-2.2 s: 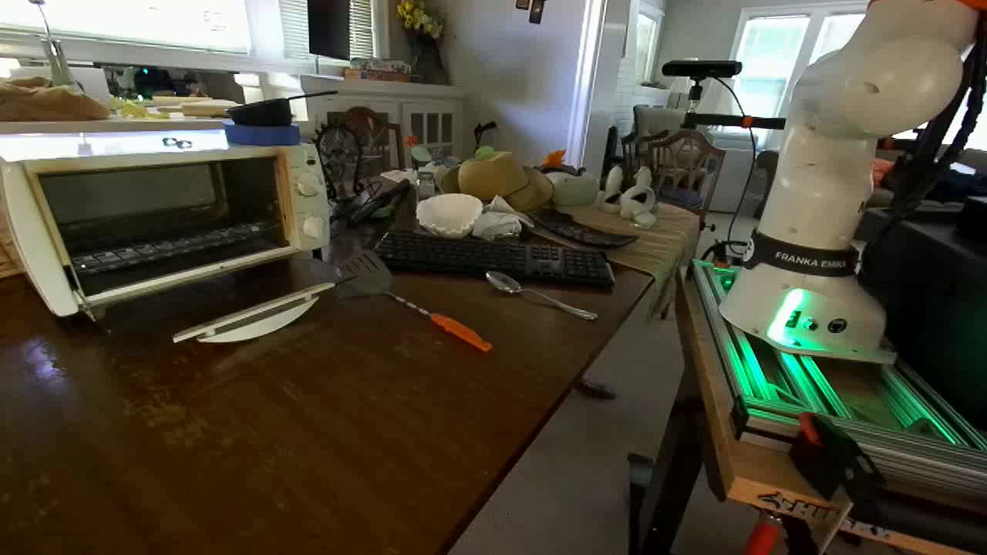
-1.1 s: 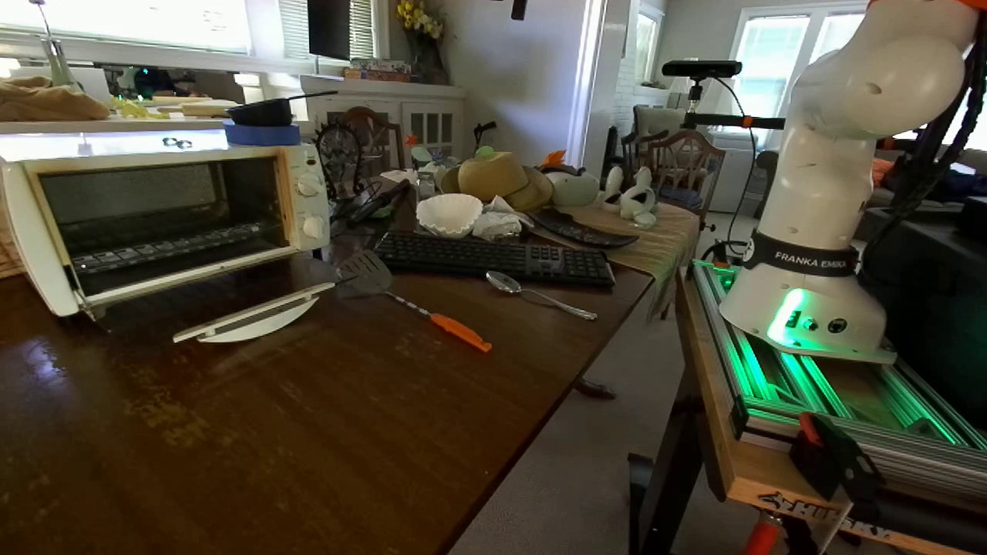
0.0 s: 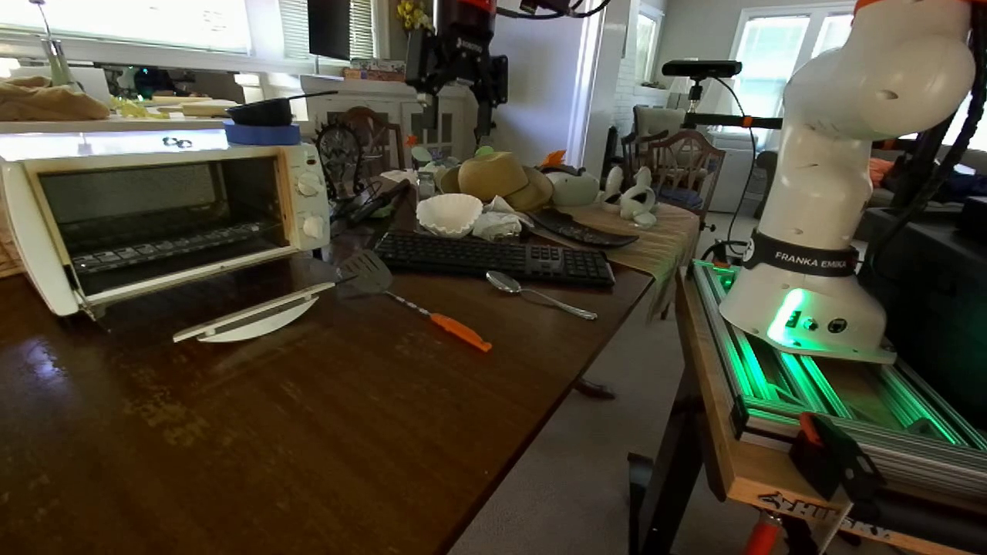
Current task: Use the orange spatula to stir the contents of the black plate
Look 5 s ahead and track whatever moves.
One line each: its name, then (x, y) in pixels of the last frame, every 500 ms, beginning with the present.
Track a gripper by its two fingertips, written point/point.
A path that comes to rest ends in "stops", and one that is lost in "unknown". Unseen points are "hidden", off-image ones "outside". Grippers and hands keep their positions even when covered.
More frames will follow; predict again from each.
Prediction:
gripper: (481, 135)/(434, 130) (475, 192)/(429, 198) (474, 202)/(430, 213) (475, 219)/(434, 234) (472, 251)/(432, 271) (476, 283)/(437, 305) (479, 299)/(443, 319) (481, 308)/(450, 327) (477, 313)/(451, 329) (474, 313)/(445, 331) (467, 316)/(443, 331)

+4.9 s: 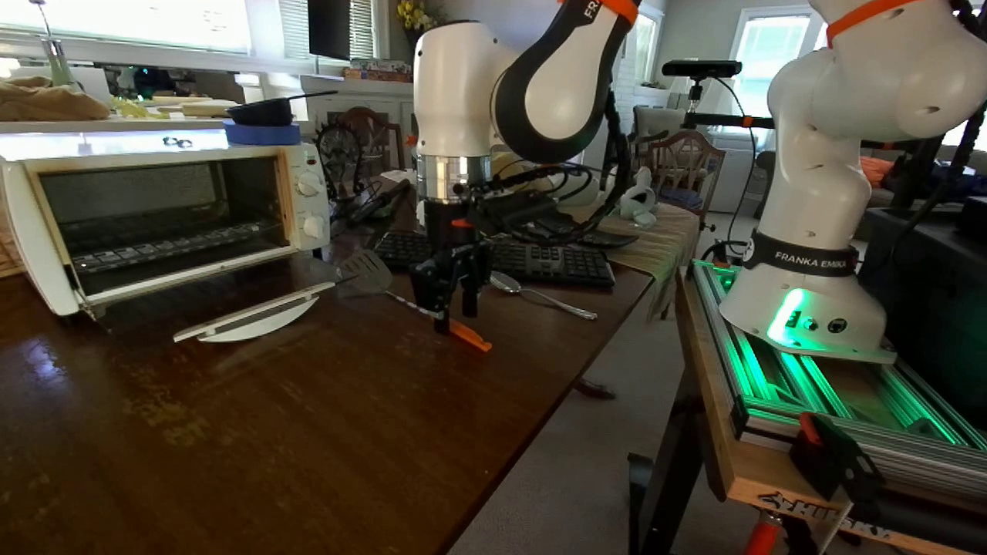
spatula with orange handle: (407, 301) (407, 301) (408, 301) (417, 305) (447, 302) (470, 280) (494, 257) (512, 215) (564, 180) (593, 173) (619, 171)
gripper: (468, 316)/(443, 331) (466, 321)/(447, 333) (460, 325)/(451, 331) (468, 329)/(458, 335) (504, 327)/(495, 332) (529, 298)/(520, 302) (553, 255)/(545, 259) (569, 206)/(563, 209) (613, 166)/(607, 168) (654, 156)/(649, 156) (671, 147)/(668, 145)

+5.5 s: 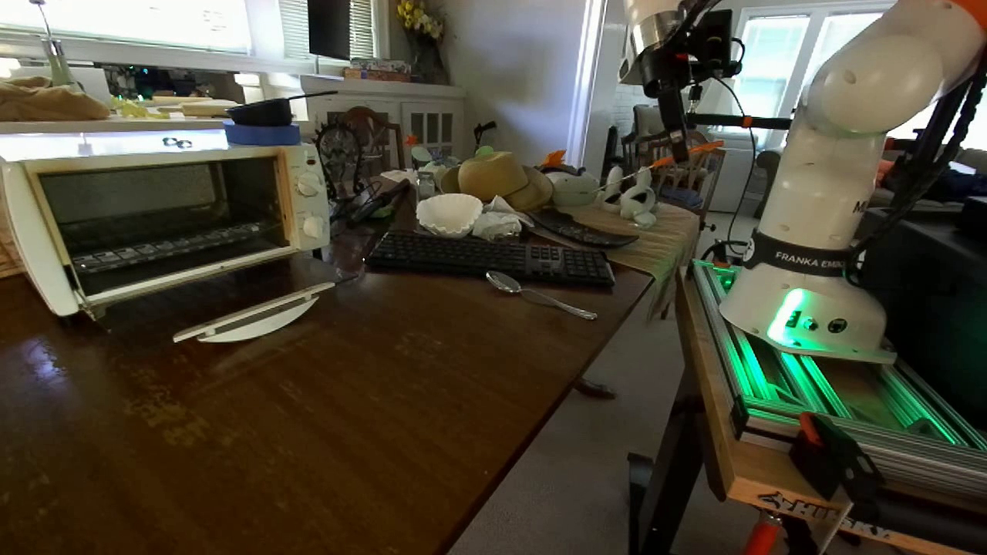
spatula with orange handle: (646, 168) (658, 182) (665, 195) (668, 199) (668, 199) (668, 198) (669, 203) (670, 211) stops
gripper: (682, 162)/(681, 159) (696, 173)/(695, 169) (711, 183)/(709, 179) (711, 183)/(709, 180) (711, 183)/(709, 180) (709, 181)/(707, 177) (710, 187)/(708, 183) (714, 196)/(712, 193) stops

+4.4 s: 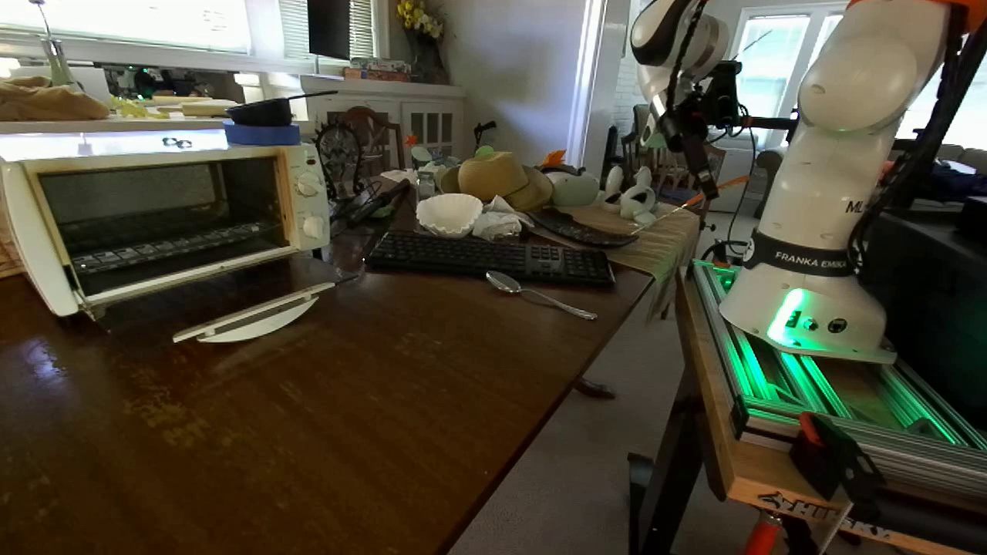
spatula with orange handle: (671, 214) (671, 216) (671, 217) (669, 217) (666, 218) (664, 219) (662, 219) (658, 219) (651, 219) (644, 220) (636, 220)
gripper: (714, 199)/(713, 194) (715, 201)/(714, 196) (714, 203)/(713, 198) (712, 204)/(711, 200) (708, 206)/(706, 202) (705, 206)/(703, 203) (704, 205)/(701, 203) (700, 205)/(697, 203) (694, 204)/(691, 203) (687, 205)/(684, 204) (681, 206)/(677, 205)

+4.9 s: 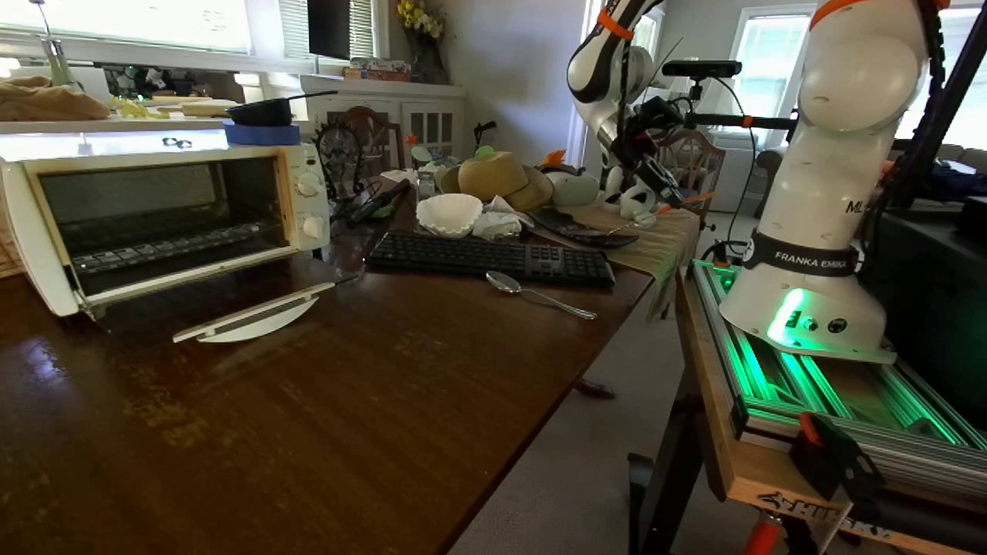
spatula with orange handle: (638, 220) (631, 221) (627, 222) (620, 225) (620, 228) (620, 228) (620, 227) (619, 223) (618, 220) stops
gripper: (682, 206)/(679, 205) (678, 207)/(674, 207) (672, 207)/(668, 207) (666, 213)/(662, 214) (664, 222)/(661, 223) (664, 226)/(660, 227) (663, 222)/(659, 223) (663, 212)/(659, 213) (665, 205)/(661, 205) (665, 203)/(661, 203) (657, 204)/(653, 204)

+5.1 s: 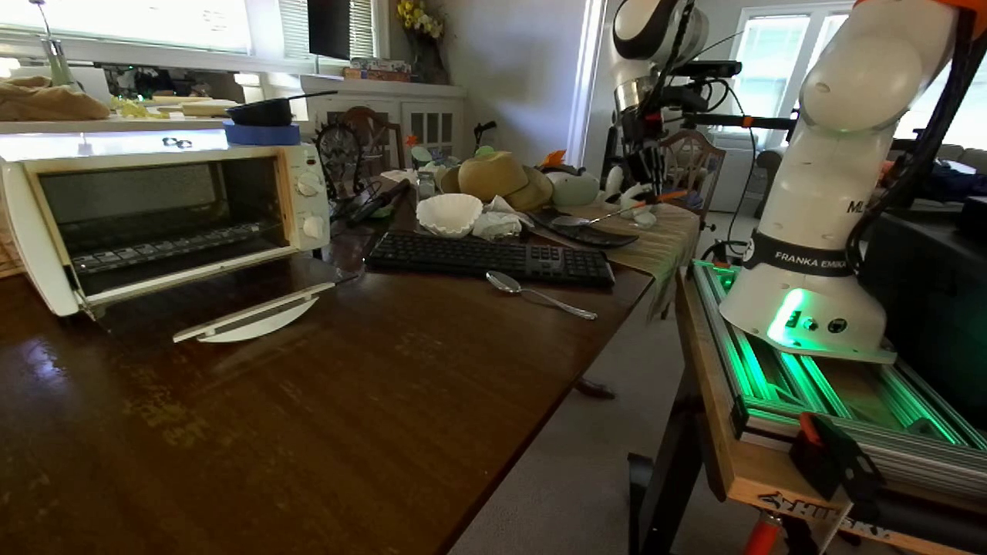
spatula with orange handle: (615, 213) (613, 205) (611, 197) (623, 192) (636, 186) (642, 175) (632, 154) (622, 143) (627, 151) (631, 157) (619, 152)
gripper: (657, 204)/(653, 204) (653, 196)/(649, 196) (656, 191)/(652, 191) (669, 181)/(666, 181) (692, 168)/(690, 170) (695, 156)/(694, 160) (683, 134)/(683, 139) (666, 113)/(669, 120) (673, 120)/(675, 127) (695, 130)/(696, 134) (687, 115)/(688, 117)

